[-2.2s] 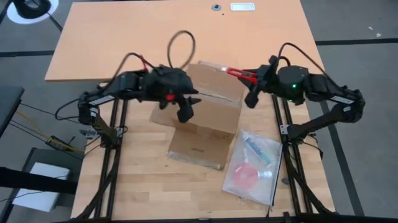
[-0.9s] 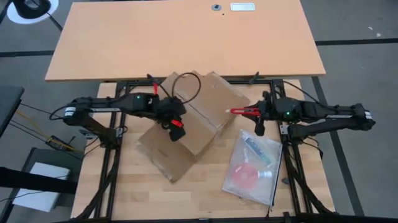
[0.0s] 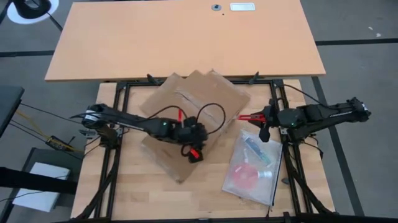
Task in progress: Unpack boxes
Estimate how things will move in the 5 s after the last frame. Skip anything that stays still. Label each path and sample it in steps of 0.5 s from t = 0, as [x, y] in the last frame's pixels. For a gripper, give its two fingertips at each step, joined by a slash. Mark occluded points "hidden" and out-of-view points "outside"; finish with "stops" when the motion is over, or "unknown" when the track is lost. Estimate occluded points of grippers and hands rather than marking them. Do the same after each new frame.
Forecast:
cardboard box: [192, 123] [197, 114] [198, 112] stops
red box cutter: [251, 118] [254, 111] [254, 109] [253, 109] [251, 109] [251, 111] [252, 112] [251, 113] [257, 111] [256, 105] [251, 109]
robot's left gripper: [204, 137]/[205, 144] [213, 116]/[216, 122] [206, 130]/[208, 137] [209, 129]/[210, 136] [214, 127]/[215, 133] [215, 125]/[216, 131] [216, 124]/[217, 131] stops
robot's right gripper: [249, 121]/[250, 115] [252, 113]/[255, 108] [249, 111]/[252, 106] [248, 110]/[251, 106] [248, 113]/[250, 108] [247, 116]/[250, 111] [249, 118]/[251, 113] [248, 120]/[249, 114] [257, 114]/[258, 108] [254, 107]/[257, 102] [249, 109]/[251, 103]

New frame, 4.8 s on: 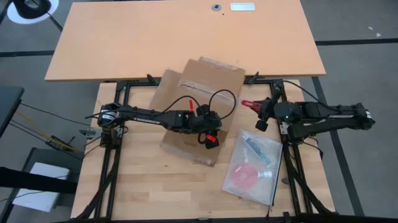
cardboard box: [198, 108] [197, 114] [195, 119] [194, 123] [193, 119] [193, 115] [193, 112] stops
red box cutter: [251, 106] [249, 113] [248, 121] [246, 126] [245, 121] [245, 117] [245, 114] [245, 114] [246, 114] [248, 114] [252, 111]
robot's left gripper: [218, 124]/[220, 130] [218, 124]/[220, 130] [218, 124]/[219, 131] [216, 118]/[219, 124] [206, 129]/[207, 136] [211, 133]/[211, 140] [212, 135]/[211, 142] [217, 132]/[216, 139] [218, 131]/[218, 138] [219, 131]/[219, 138] [219, 128]/[220, 134]
robot's right gripper: [251, 108]/[253, 103] [249, 109]/[251, 104] [245, 115]/[247, 110] [244, 130]/[244, 125] [243, 120]/[244, 115] [241, 117]/[243, 112] [241, 117]/[243, 112] [241, 120]/[242, 115] [241, 121]/[242, 116] [247, 121]/[248, 116] [251, 115]/[253, 110]

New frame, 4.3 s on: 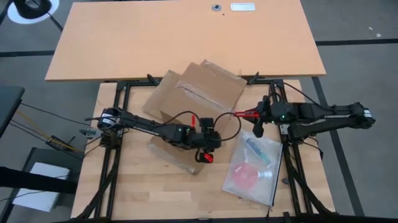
red box cutter: [246, 115] [250, 112] [254, 110] [253, 113] [248, 119] [243, 120] [238, 113] [234, 107] [231, 107] [230, 112] [229, 116]
robot's left gripper: [218, 131]/[218, 137] [219, 128]/[219, 135] [220, 127]/[220, 134] [220, 127]/[220, 134] [220, 125]/[221, 132] [222, 117]/[223, 124] [202, 96]/[205, 103] [175, 82]/[177, 87] [169, 106]/[172, 111] [171, 138]/[175, 141] [175, 115]/[180, 119]
robot's right gripper: [242, 121]/[243, 116] [251, 116]/[252, 111] [250, 112]/[252, 107] [249, 114]/[251, 109] [244, 119]/[246, 114] [245, 122]/[245, 117] [240, 115]/[241, 109] [230, 106]/[232, 102] [226, 114]/[228, 109] [228, 108]/[230, 103] [226, 101]/[227, 96]

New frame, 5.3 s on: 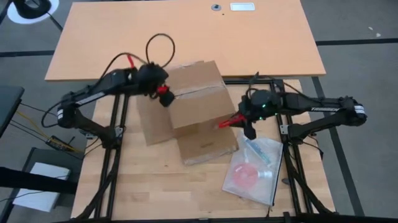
cardboard box: [188, 111] [190, 110] [192, 101] [191, 103] [190, 106] [190, 106] [190, 106] [190, 106] [194, 109] [193, 116] [187, 124]
red box cutter: [231, 121] [225, 121] [231, 113] [232, 108] [233, 103] [234, 102] [234, 99] [235, 98] [235, 98] [234, 98] [232, 96]
robot's left gripper: [166, 84]/[170, 89] [159, 90]/[163, 95] [158, 106]/[163, 110] [154, 123]/[159, 127] [148, 89]/[153, 94] [151, 106]/[155, 110] [162, 133]/[166, 136] [163, 93]/[169, 97] [161, 99]/[166, 101] [171, 123]/[176, 126] [170, 110]/[174, 115]
robot's right gripper: [229, 124]/[229, 119] [225, 124]/[226, 119] [231, 115]/[232, 110] [232, 107]/[233, 102] [234, 105]/[235, 100] [233, 106]/[235, 101] [236, 101]/[237, 96] [235, 101]/[237, 95] [235, 101]/[237, 96] [234, 97]/[236, 92] [227, 92]/[229, 87]

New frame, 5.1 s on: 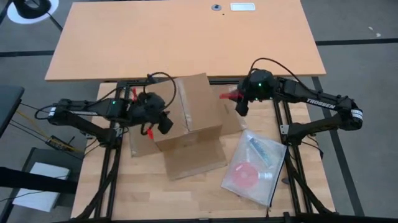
cardboard box: [186, 125] [186, 125] [187, 128] [187, 127] [187, 121] [188, 120] [187, 122] [186, 127] [186, 128] [185, 130] [184, 139]
red box cutter: [231, 96] [228, 122] [227, 125] [225, 121] [228, 130] [225, 137] [223, 132] [228, 125] [232, 125] stops
robot's left gripper: [166, 107]/[171, 113] [149, 118]/[154, 123] [163, 142]/[167, 145] [161, 139]/[165, 142] [162, 121]/[166, 125] [160, 84]/[164, 90] [162, 75]/[166, 79] [149, 96]/[154, 99] [155, 102]/[160, 105] [154, 85]/[158, 88] [149, 106]/[154, 109]
robot's right gripper: [228, 98]/[230, 93] [229, 131]/[228, 125] [230, 124]/[228, 119] [225, 119]/[223, 114] [231, 133]/[230, 128] [225, 141]/[227, 137] [220, 139]/[224, 137] [229, 129]/[232, 126] [234, 129]/[235, 126] [233, 131]/[236, 128] [237, 127]/[240, 125]

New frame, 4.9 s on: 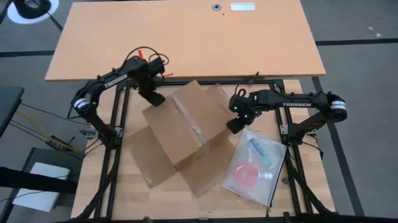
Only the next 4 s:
cardboard box: [183, 138] [187, 146] [187, 147] [188, 150] [182, 152] [180, 149] stops
red box cutter: [233, 124] [236, 122] [243, 125] [237, 127] [227, 121] [229, 124] [229, 127] stops
translucent zip pouch with toiletries: [254, 168] [256, 168] [256, 168] [256, 166] [253, 158] stops
robot's left gripper: [151, 102]/[155, 105] [149, 125]/[154, 128] [145, 114]/[151, 117] [151, 130]/[155, 133] [136, 145]/[142, 148] [157, 116]/[161, 120] [179, 144]/[181, 150] [187, 154]/[188, 161] [187, 166]/[188, 173]
robot's right gripper: [236, 128]/[239, 126] [235, 124]/[237, 120] [241, 135]/[243, 131] [234, 139]/[236, 136] [222, 120]/[224, 117] [236, 121]/[236, 116] [228, 131]/[228, 126] [226, 131]/[227, 125] [225, 133]/[225, 128]

